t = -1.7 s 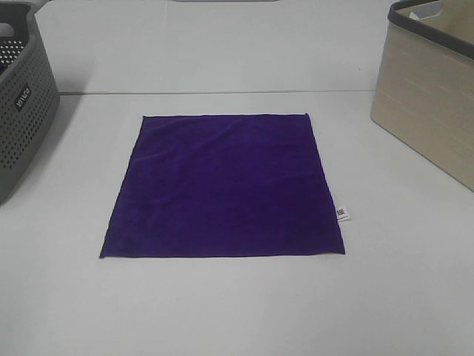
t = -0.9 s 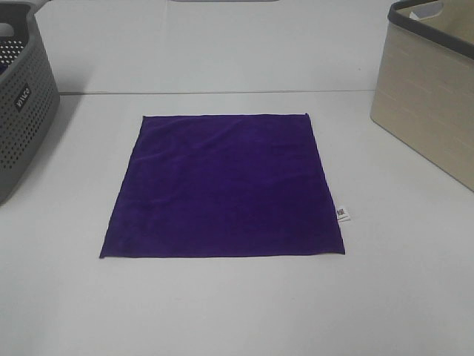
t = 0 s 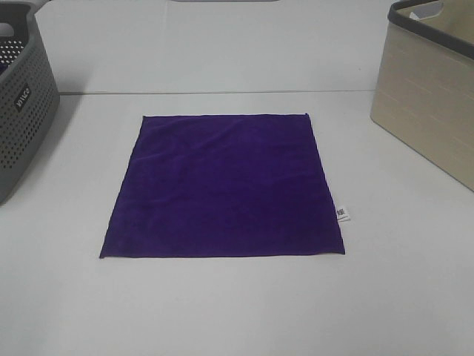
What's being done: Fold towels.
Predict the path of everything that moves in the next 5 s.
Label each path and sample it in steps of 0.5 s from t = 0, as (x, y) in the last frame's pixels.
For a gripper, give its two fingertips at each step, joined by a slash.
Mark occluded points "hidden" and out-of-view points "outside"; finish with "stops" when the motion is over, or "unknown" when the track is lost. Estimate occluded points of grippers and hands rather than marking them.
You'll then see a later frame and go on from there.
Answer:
left gripper: outside outside outside outside outside outside (90, 228)/(35, 230) (104, 227)/(53, 237) (112, 222)/(66, 238) (122, 223)/(78, 237) (140, 225)/(98, 236)
right gripper: outside outside outside outside outside (451, 143)/(470, 171) (402, 173)/(445, 197) (358, 209)/(404, 225) (343, 216)/(387, 231) (331, 214)/(371, 229) (312, 215)/(350, 228)

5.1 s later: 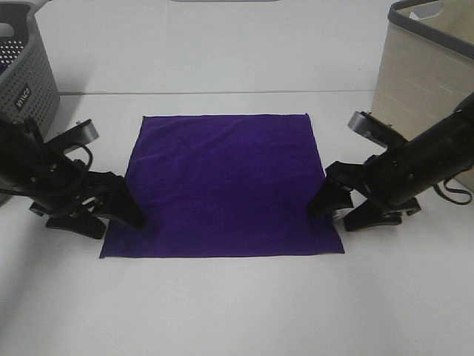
purple towel: (224, 188) (229, 181) (233, 174) (232, 159) (229, 140) (227, 132) (227, 134) (228, 134) (228, 134) (231, 134) (253, 135)
left gripper: (142, 225)/(101, 236) (152, 210)/(125, 218) (162, 195)/(150, 199) (169, 166)/(163, 170) (173, 129)/(168, 133) (176, 118)/(170, 121) (170, 118)/(144, 119) (166, 112)/(123, 116) (172, 118)/(132, 128) (179, 123)/(144, 137) (192, 134)/(177, 141)
right gripper: (310, 215)/(347, 228) (310, 213)/(334, 222) (310, 211)/(321, 215) (306, 184)/(311, 186) (298, 140)/(303, 142) (293, 124)/(298, 126) (294, 116)/(316, 113) (298, 97)/(338, 91) (306, 93)/(348, 87) (312, 90)/(356, 84) (313, 87)/(358, 83)

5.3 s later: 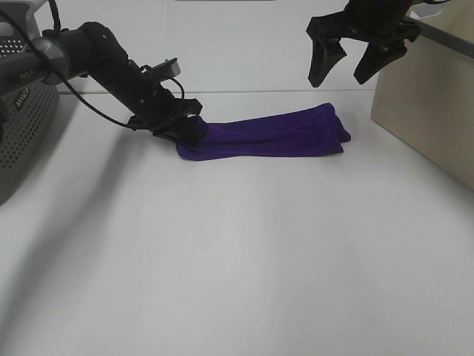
purple towel: (265, 136) (193, 131) (207, 131) (210, 132) (213, 133) (216, 134) stops
left gripper: (199, 139)/(194, 144) (133, 96)/(128, 100) (190, 98)/(185, 102) (181, 78)/(161, 78) (173, 59)/(137, 53) (165, 41)/(115, 30) outside outside outside outside outside
right gripper: (314, 86)/(360, 83) (324, 48)/(373, 49) outside outside outside outside (187, 77)/(192, 81) (187, 99)/(191, 102) (203, 125)/(208, 128) (221, 110)/(226, 113) (236, 72)/(240, 75)

